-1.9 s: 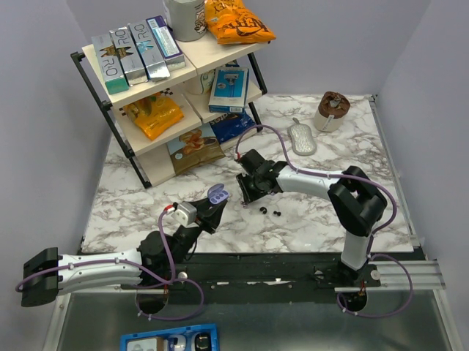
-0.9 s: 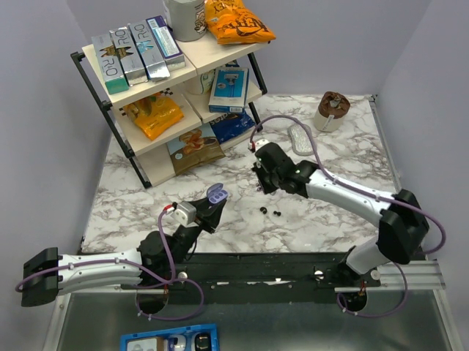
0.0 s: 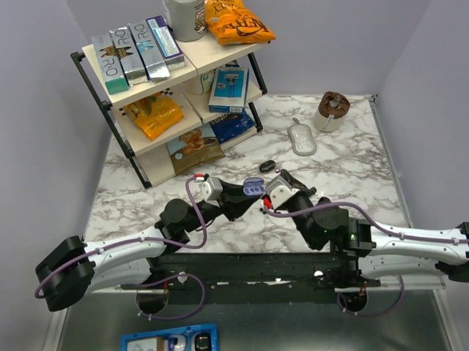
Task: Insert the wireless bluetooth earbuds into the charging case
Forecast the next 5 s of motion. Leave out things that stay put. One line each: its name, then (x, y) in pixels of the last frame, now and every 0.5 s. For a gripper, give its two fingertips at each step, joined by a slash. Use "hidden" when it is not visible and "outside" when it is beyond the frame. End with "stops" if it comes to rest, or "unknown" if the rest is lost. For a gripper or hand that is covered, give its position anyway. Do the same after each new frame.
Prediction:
lavender charging case: (254, 186) (255, 186) (258, 197) (259, 194) stops
purple earbud: (278, 171) (274, 175) (269, 190) (271, 191) stops
robot's left gripper: (255, 187)/(260, 194) (258, 187)/(260, 195) (260, 198)/(260, 205) (261, 194)/(261, 201) stops
robot's right gripper: (283, 169)/(283, 169) (278, 172)/(278, 172) (272, 186)/(272, 186) (270, 192)/(270, 192) (268, 194)/(268, 194) (267, 193)/(267, 193) (266, 193)/(266, 193) (267, 195)/(267, 195) (266, 197)/(266, 197) (262, 200)/(262, 198) (285, 170)/(294, 161)

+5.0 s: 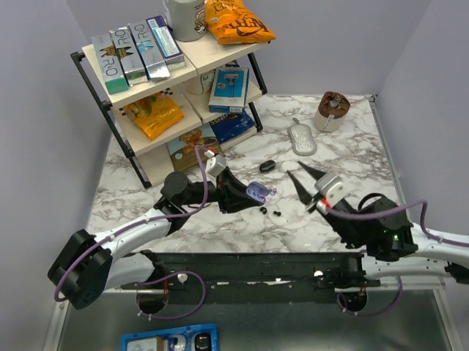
lavender charging case: (257, 192) (246, 200) (243, 208) (244, 211) (244, 213) stops
robot's left gripper: (259, 194)/(259, 200) (248, 201)/(251, 209) (244, 208)/(247, 216) (245, 212)/(248, 219) (246, 214)/(250, 221) stops
robot's right gripper: (285, 170)/(295, 161) (279, 168)/(286, 166) (270, 188)/(280, 185) (274, 193)/(282, 191) (275, 188)/(277, 188) (266, 189)/(272, 190) (264, 183)/(271, 181) (260, 196)/(267, 192) (257, 198)/(264, 193) (258, 196)/(264, 192) (263, 191)/(263, 191)

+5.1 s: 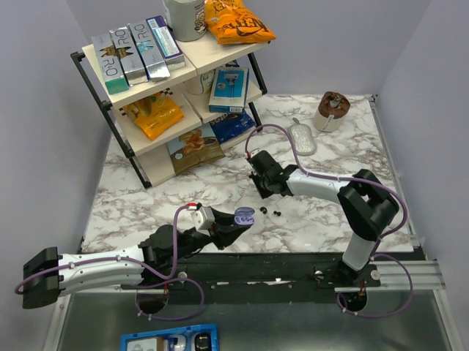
lavender charging case: (245, 216) (241, 214) (237, 209) (236, 202) (250, 202) (253, 201) (241, 191) (211, 181) (207, 184) stops
purple earbud: hidden hidden (255, 182) (253, 188) (256, 205) (256, 207) (259, 197) (276, 183) (281, 185) (276, 187) (273, 188)
robot's left gripper: (246, 217)/(250, 224) (246, 216)/(250, 224) (236, 208)/(241, 215) (235, 200)/(240, 207) (256, 202)/(259, 210) (259, 202)/(261, 211) (241, 189)/(247, 195) (210, 181)/(217, 185) (208, 184)/(216, 187) stops
robot's right gripper: (263, 191)/(263, 191) (255, 184)/(255, 184) (254, 171)/(254, 171) (255, 190)/(255, 190) (258, 206)/(258, 206) (258, 210)/(258, 210) (258, 190)/(258, 190) (277, 182)/(277, 182) (282, 180)/(282, 180) (280, 177)/(281, 184) (282, 157)/(285, 161)

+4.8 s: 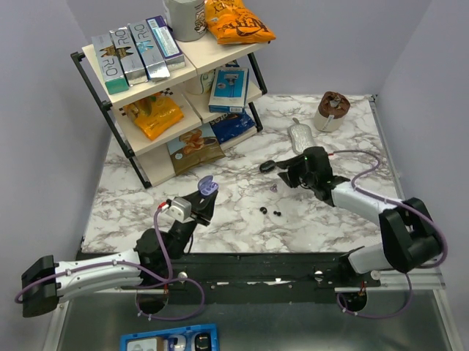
lavender charging case: (208, 186) (211, 188) (214, 190) (215, 190) (215, 191) stops
purple earbud: (273, 188) (273, 188) (273, 188) (265, 191) (262, 189) (262, 189) (262, 190) (258, 193) stops
robot's left gripper: (209, 186)/(217, 189) (211, 188)/(218, 192) (215, 191)/(222, 195) (216, 191)/(223, 195) (217, 192)/(224, 196) stops
robot's right gripper: (277, 163)/(280, 173) (290, 180)/(290, 180) (284, 186)/(284, 186) (268, 191)/(268, 191) (260, 184)/(263, 184) (266, 182)/(271, 182) (267, 187)/(269, 187) (262, 192)/(264, 192) (262, 192)/(266, 191) (259, 194)/(264, 193) (256, 191)/(261, 191)

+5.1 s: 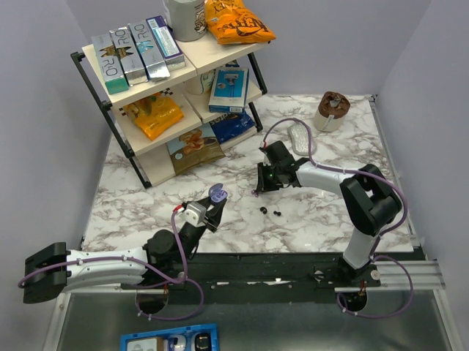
lavender charging case: (218, 193) (217, 193) (217, 193) (225, 192) (252, 183) (265, 178) (270, 171) stops
purple earbud: (255, 193) (256, 195) (262, 194) (276, 172) (280, 169) (281, 169) (276, 169) (271, 171) (267, 173) stops
robot's left gripper: (219, 193)/(226, 197) (218, 193)/(225, 197) (217, 192)/(224, 196) (224, 192)/(230, 197) (255, 184)/(260, 190) (268, 177)/(271, 184) (272, 173)/(276, 180) (270, 168)/(274, 175) (271, 169)/(275, 176) (271, 169)/(275, 175) (274, 172)/(278, 179)
robot's right gripper: (257, 192)/(260, 191) (257, 192)/(257, 192) (263, 193)/(263, 193) (279, 165)/(279, 165) (286, 163)/(286, 163) (286, 166)/(286, 166) (281, 164)/(281, 164) (276, 167)/(276, 167) (268, 169)/(268, 169) stops

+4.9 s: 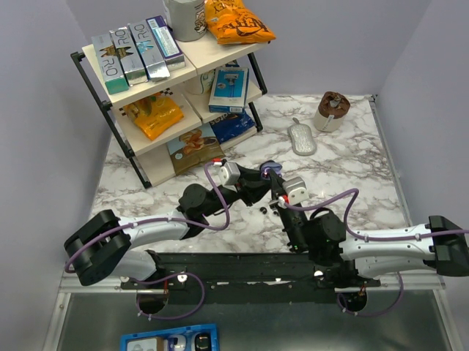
lavender charging case: (271, 170) (270, 170) (270, 170) (269, 170) (264, 174) (260, 186) (259, 190) (259, 194) (256, 196) (253, 184) (247, 173)
purple earbud: (266, 173) (265, 173) (265, 173) (264, 174) (259, 178) (255, 190) (254, 193) (254, 196) hidden hidden hidden
robot's left gripper: (273, 172)/(278, 179) (273, 172)/(277, 179) (272, 171)/(276, 178) (271, 170)/(276, 177) (269, 169)/(274, 176) (263, 189)/(265, 196) (263, 195)/(265, 203) (262, 194)/(264, 202) (261, 191)/(263, 199) (256, 183)/(260, 189) (243, 173)/(249, 173)
robot's right gripper: (269, 168)/(269, 168) (268, 169)/(268, 169) (267, 169)/(267, 169) (267, 171)/(268, 171) (274, 163)/(284, 159) (274, 141)/(290, 136) (255, 173)/(268, 166) (254, 178)/(266, 170) (254, 182)/(262, 176) (274, 166)/(288, 163) (280, 174)/(294, 172)

